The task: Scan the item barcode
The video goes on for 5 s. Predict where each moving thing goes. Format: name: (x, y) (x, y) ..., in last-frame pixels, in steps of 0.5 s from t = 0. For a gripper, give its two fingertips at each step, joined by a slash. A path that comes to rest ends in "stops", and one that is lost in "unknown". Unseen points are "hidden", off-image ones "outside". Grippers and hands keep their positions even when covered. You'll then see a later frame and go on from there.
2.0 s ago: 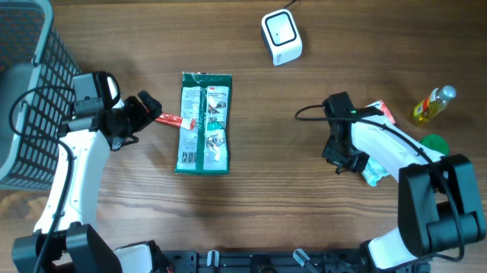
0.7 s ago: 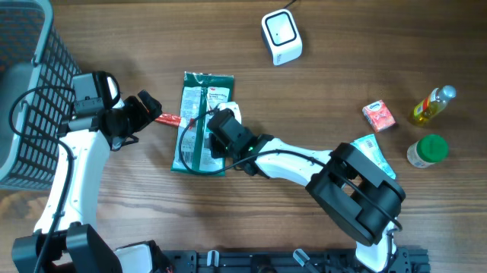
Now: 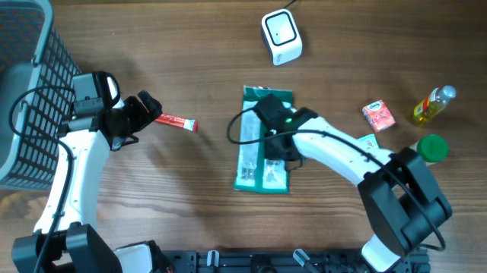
robot's left gripper: (131, 128)/(159, 107) (131, 128)/(159, 107) (131, 128)/(159, 107) (131, 128)/(159, 107) (192, 132)/(192, 132) (237, 147)/(238, 146) (239, 155)/(242, 155) (242, 145)/(244, 145) (243, 153)/(243, 153) stops
robot's right gripper: (279, 153)/(285, 153) (248, 119)/(265, 118) (271, 135)/(296, 134) (296, 154)/(332, 154) (281, 152)/(313, 153) (280, 155)/(307, 160) (275, 155)/(288, 162) (271, 154)/(283, 162) (271, 154)/(283, 162) (272, 154)/(283, 160) (260, 158)/(268, 162)

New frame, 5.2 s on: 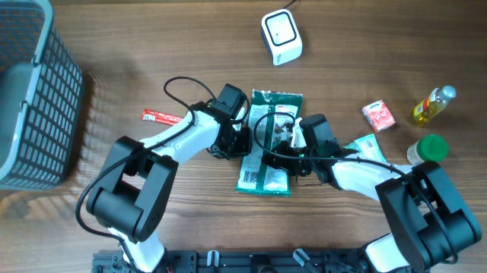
green glove package: (269, 143) (261, 140) (262, 140) (262, 140) (269, 127) (269, 91) (240, 50) (242, 39) (245, 29) (247, 23) (247, 32)
robot's left gripper: (245, 154)/(245, 154) (225, 137)/(227, 136) (236, 154)/(238, 154) (238, 154)/(239, 154) (182, 119)/(214, 109) (178, 119)/(209, 108) stops
robot's right gripper: (263, 159)/(268, 161) (260, 158)/(268, 161) (259, 158)/(268, 161) (265, 159)/(266, 160) (265, 161)/(266, 161) (277, 107)/(278, 106) (273, 61)/(274, 60) (255, 10)/(255, 9) (276, 7)/(276, 6) (265, 40)/(265, 39) (271, 36)/(271, 36)

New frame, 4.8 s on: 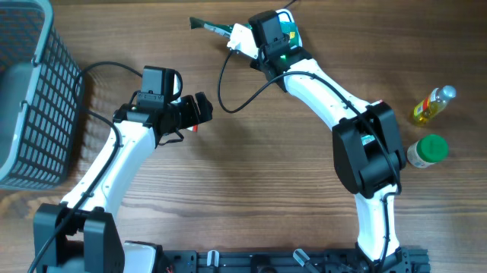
green glove package: (247, 32) hidden (343, 123) (351, 139) (348, 144) (345, 144) stops
red stick sachet: (170, 120) (170, 120) (170, 120) (170, 120) (170, 120) (170, 120) (170, 120) (186, 122) (213, 132) (240, 147) (246, 150)
robot's left gripper: (178, 119)/(210, 108) (178, 119)/(209, 108) (178, 119)/(209, 108) (178, 119)/(209, 108) (178, 119)/(209, 108) (178, 116)/(209, 106) (161, 98)/(161, 98) (178, 119)/(178, 118) (247, 147)/(248, 147) (224, 143)/(224, 143) (218, 155)/(219, 154)
robot's right gripper: (264, 42)/(264, 42) (303, 22)/(304, 22) (341, 145)/(342, 145) (332, 149)/(371, 150) (301, 106)/(339, 109) (279, 90)/(314, 94) stops

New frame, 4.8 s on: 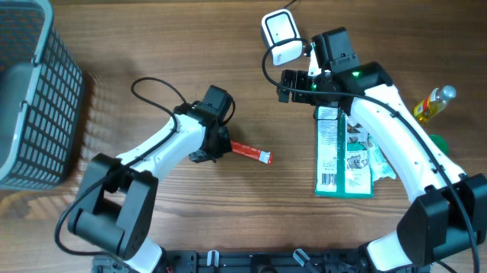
robot's left gripper: (216, 154)/(216, 154) (222, 145)/(223, 145) (227, 135)/(228, 135) (216, 118)/(220, 116) (220, 124)/(226, 122) (225, 121)/(226, 121) (235, 130)/(235, 130) stops
robot's right gripper: (279, 89)/(314, 93) (279, 89)/(314, 93) (279, 89)/(314, 93) (279, 89)/(314, 93) (279, 89)/(314, 93) (271, 92)/(299, 100) (252, 139)/(274, 141) (254, 153)/(272, 157) (254, 156)/(268, 164) (245, 159)/(257, 167) (244, 157)/(254, 163)

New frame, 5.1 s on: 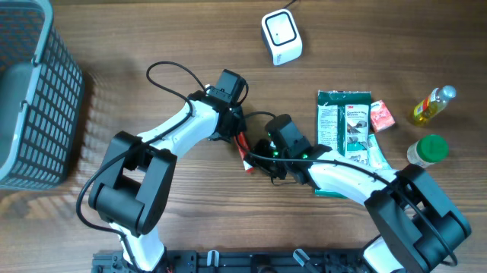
red stick sachet: (243, 146) (243, 144) (243, 143) (242, 144) (243, 145) (261, 143) (252, 143) hidden hidden (282, 74) (283, 74)
robot's left gripper: (232, 130)/(234, 129) (232, 130)/(234, 129) (227, 129)/(234, 127) (208, 125)/(220, 120) (167, 127)/(199, 116) (160, 120)/(194, 109) (154, 120)/(185, 107) stops
robot's right gripper: (245, 158)/(253, 163) (251, 158)/(252, 158) (254, 156)/(254, 156) (254, 156)/(254, 156) (255, 156)/(255, 157) (274, 140)/(274, 140) (265, 154)/(265, 153) (302, 94)/(303, 94) (304, 45)/(305, 45) (302, 20)/(303, 20) (270, 70)/(282, 68)

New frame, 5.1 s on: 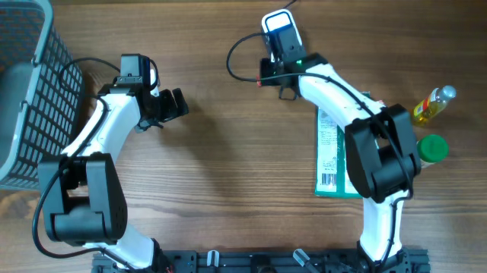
red stick sachet: (283, 74) (283, 74) (280, 89) (264, 120) (258, 135) (254, 147) (256, 145) (263, 106) (275, 19) (290, 24) (304, 34)
robot's right gripper: (262, 71)/(277, 71) (261, 69)/(276, 70) (268, 90)/(275, 91) (251, 117)/(257, 118) (266, 120)/(272, 120) (268, 147)/(275, 146) (261, 162)/(268, 160) (273, 103)/(273, 102) (308, 19)/(308, 19) (313, 31)/(313, 31) (319, 26)/(319, 26)

